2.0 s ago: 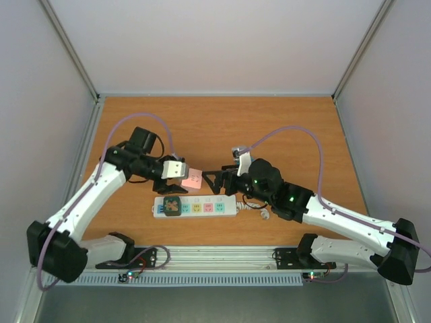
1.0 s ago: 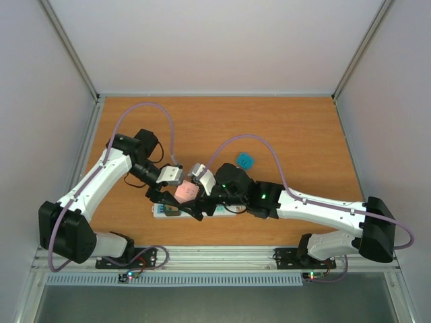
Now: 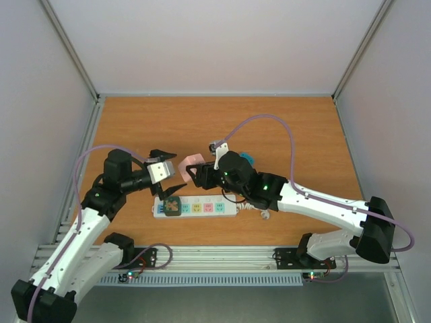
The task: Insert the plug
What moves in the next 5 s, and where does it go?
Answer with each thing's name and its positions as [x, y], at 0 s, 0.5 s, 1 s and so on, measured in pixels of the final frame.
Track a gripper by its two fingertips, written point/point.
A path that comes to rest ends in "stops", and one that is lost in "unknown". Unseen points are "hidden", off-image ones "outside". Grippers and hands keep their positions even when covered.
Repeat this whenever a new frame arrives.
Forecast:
pink cube adapter: [193, 167] [187, 170] [186, 175] [185, 179] [186, 180] [209, 190] [223, 201] [220, 203] [218, 204] stops
robot's left gripper: [176, 155]/[186, 183] [182, 161]/[187, 179] [183, 169]/[187, 188] [184, 169]/[187, 188] [183, 164]/[188, 193] [177, 174]/[180, 201] [173, 175]/[176, 201] stops
robot's right gripper: [187, 172]/[201, 164] [180, 173]/[193, 166] [184, 172]/[206, 162] [178, 182]/[200, 171] [180, 182]/[193, 175] [202, 192]/[217, 185] [217, 201]/[233, 195] [215, 202]/[231, 198] [214, 204]/[230, 200] stops

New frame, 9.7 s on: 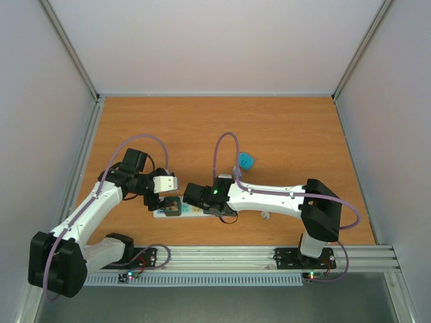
robot's left gripper: [171, 181]/[173, 204] [171, 181]/[173, 204] [171, 181]/[172, 204] [170, 181]/[172, 204] [170, 182]/[172, 205] [170, 182]/[172, 205] [170, 183]/[172, 206] [169, 177]/[171, 203] [165, 166]/[169, 192] [164, 169]/[168, 195] [163, 169]/[168, 196]
robot's right gripper: [213, 208]/[228, 204] [213, 207]/[229, 203] [213, 206]/[229, 202] [212, 206]/[228, 202] [212, 205]/[228, 201] [212, 206]/[227, 201] [212, 209]/[227, 204] [212, 209]/[227, 204] [194, 191]/[220, 185] [228, 176]/[248, 174] [229, 175]/[244, 172]

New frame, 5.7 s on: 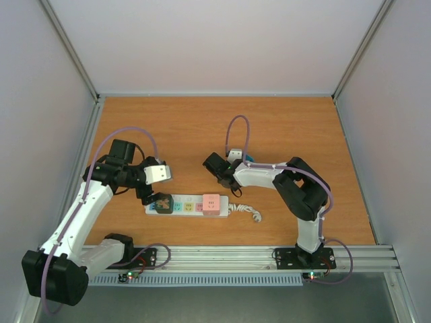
small pale blue charger: hidden [200, 172] [180, 189] [176, 189] [174, 183] [174, 172] [179, 174] [183, 176] hidden hidden hidden
robot's left gripper: [163, 170]/[167, 196] [168, 165]/[170, 195] [174, 171]/[173, 200] [175, 182]/[173, 204] [174, 174]/[176, 187] [171, 164]/[175, 177] [170, 160]/[177, 188] [153, 173]/[159, 197] [148, 176]/[155, 198] stops
robot's right gripper: [230, 174]/[236, 173] [197, 174]/[202, 172] [174, 194]/[176, 191] [168, 197]/[170, 194] [166, 193]/[172, 185] [169, 179]/[175, 174] [173, 178]/[177, 175] [184, 192]/[186, 186] [188, 199]/[188, 192] [189, 207]/[188, 200] [192, 211]/[191, 205]

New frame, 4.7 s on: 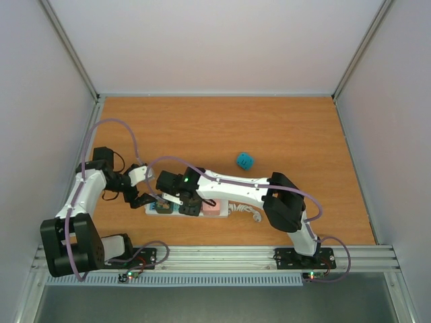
robot's left gripper: [149, 178]/[155, 200] [148, 177]/[155, 199] [144, 178]/[151, 199] [144, 179]/[151, 200] [144, 179]/[151, 200] [145, 179]/[151, 201] [145, 178]/[151, 200] [144, 175]/[151, 198] [173, 170]/[174, 191] [185, 179]/[186, 198] [181, 172]/[183, 197]
robot's right gripper: [192, 209]/[191, 203] [192, 212]/[191, 205] [190, 211]/[189, 204] [190, 209]/[189, 203] [190, 209]/[189, 203] [191, 209]/[190, 203] [186, 207]/[184, 196] [177, 198]/[177, 172] [231, 123]/[258, 120] [242, 139]/[266, 142] [246, 153]/[268, 157]

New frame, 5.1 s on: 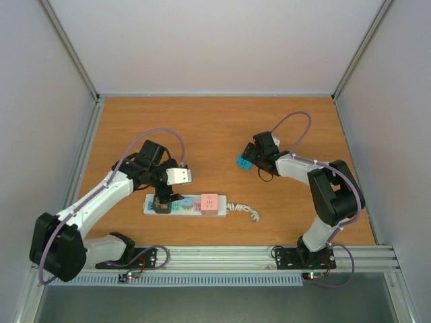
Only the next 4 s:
teal square plug: [245, 161] [240, 163] hidden hidden hidden hidden hidden hidden [203, 162]
robot's left gripper: [180, 172]/[183, 197] [180, 168]/[184, 194] [180, 168]/[184, 194] [180, 168]/[184, 194] [179, 169]/[183, 195] [179, 169]/[182, 195] [179, 169]/[182, 195] [182, 153]/[191, 178] [170, 136]/[177, 151]
robot's right gripper: [244, 155]/[264, 159] [235, 157]/[247, 158] [227, 168]/[240, 169] [227, 168]/[244, 167] [220, 168]/[239, 167] [216, 170]/[238, 167] [219, 171]/[237, 168] [205, 154]/[223, 151] [197, 169]/[213, 156]

